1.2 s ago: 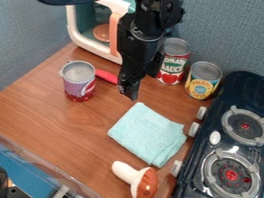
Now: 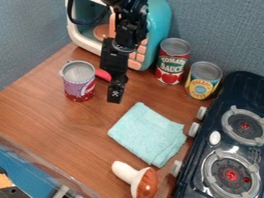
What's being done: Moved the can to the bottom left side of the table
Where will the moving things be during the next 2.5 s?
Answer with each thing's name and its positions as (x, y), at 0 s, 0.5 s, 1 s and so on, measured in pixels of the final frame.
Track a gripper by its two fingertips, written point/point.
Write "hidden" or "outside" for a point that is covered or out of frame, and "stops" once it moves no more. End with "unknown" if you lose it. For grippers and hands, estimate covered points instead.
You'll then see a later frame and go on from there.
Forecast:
purple and red can: (78, 81) (74, 81) (66, 81) (48, 88) (27, 101) (16, 110)
black robot gripper: (113, 103)/(115, 100) (102, 95)/(103, 92) (88, 89)/(89, 86) (69, 94)/(70, 91) (49, 105)/(51, 101) (38, 108)/(40, 105)

